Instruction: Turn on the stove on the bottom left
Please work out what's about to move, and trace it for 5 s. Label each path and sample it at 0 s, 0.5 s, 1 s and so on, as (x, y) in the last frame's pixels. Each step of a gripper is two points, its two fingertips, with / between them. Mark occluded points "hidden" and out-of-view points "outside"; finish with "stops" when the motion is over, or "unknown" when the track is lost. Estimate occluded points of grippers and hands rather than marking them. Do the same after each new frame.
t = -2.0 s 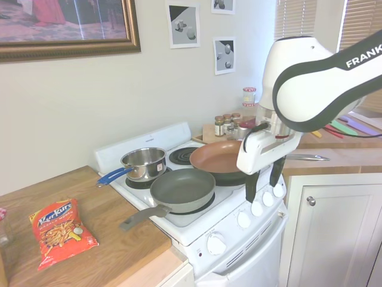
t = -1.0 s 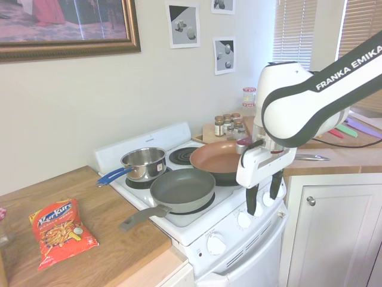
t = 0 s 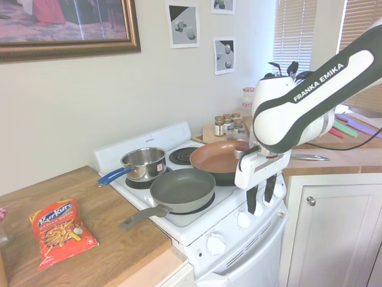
gripper: (267, 201)/(253, 211) (263, 203)/(255, 209) (258, 209)/(257, 209) (257, 212)/(257, 212) (257, 213)/(257, 213) (255, 213)/(255, 213) (252, 213)/(252, 213) (250, 212)/(250, 212) (248, 212)/(248, 212) (247, 212)/(247, 212) (243, 212)/(243, 212)

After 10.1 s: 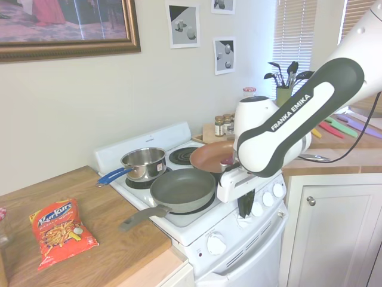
gripper: (245, 215)/(245, 215) (241, 218)/(241, 218) (240, 220)/(240, 220) (240, 225)/(240, 225) (245, 232)/(245, 232) (245, 233)/(245, 233) (246, 235)/(246, 235) (243, 232)/(243, 232) (248, 232)/(248, 232) (258, 230)/(258, 230) (260, 223)/(259, 224)

